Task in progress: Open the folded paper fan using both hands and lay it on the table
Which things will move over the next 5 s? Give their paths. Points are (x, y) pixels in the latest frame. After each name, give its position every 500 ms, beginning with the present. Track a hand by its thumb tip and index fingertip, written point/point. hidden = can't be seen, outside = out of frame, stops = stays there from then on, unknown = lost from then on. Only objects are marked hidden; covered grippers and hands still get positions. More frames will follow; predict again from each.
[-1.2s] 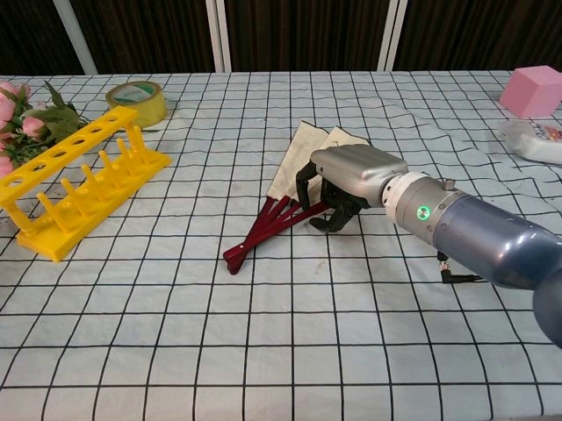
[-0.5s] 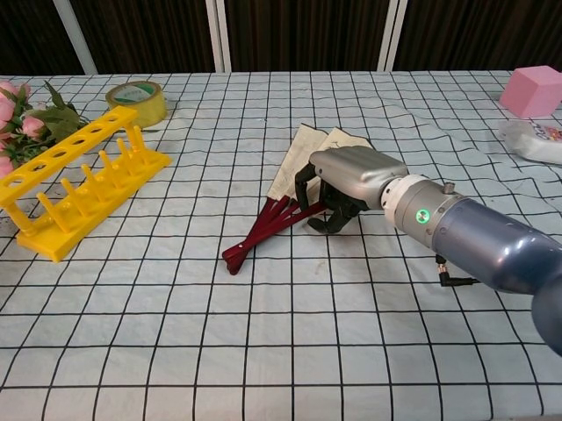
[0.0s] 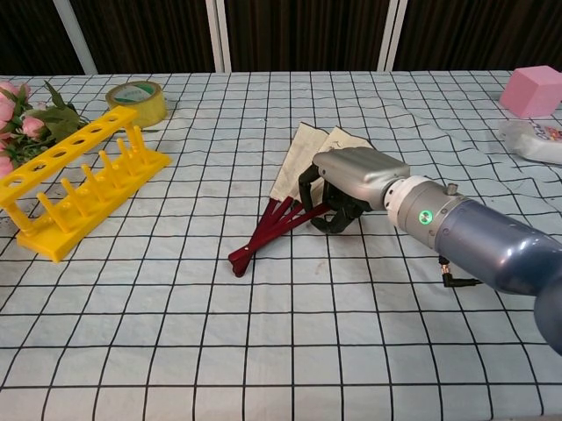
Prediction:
paper folding fan with dark red ribs: (308, 183) (307, 178) (302, 146) (307, 89) (318, 33) (308, 6) (276, 3) (261, 6) (250, 8) (241, 9) (248, 12)
right robot hand: (313, 221)/(309, 212) (311, 202)/(309, 196) (306, 146)/(303, 140) (306, 62)/(302, 54) outside outside outside outside outside outside outside
left robot hand: outside outside outside outside outside outside (117, 14)/(119, 0) (155, 37)/(155, 0) (192, 52)/(188, 4) (193, 45)/(188, 13) (167, 25)/(161, 12)

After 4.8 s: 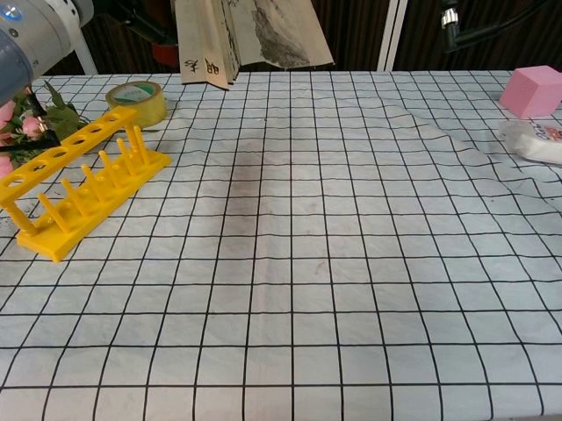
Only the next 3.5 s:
paper folding fan with dark red ribs: (235, 11) (268, 13) (305, 14) (347, 22) (378, 37) (385, 56) (389, 75) (409, 116)
right robot hand: outside outside outside outside outside (497, 11)/(492, 3) (508, 46)/(504, 37) (512, 100)/(512, 41)
left robot hand: (177, 40)/(174, 19) (153, 3)/(140, 0) (162, 2)/(149, 0) (187, 6)/(175, 0) (198, 18)/(187, 7) (195, 41)/(188, 26) (196, 67)/(191, 49) (192, 86)/(184, 74)

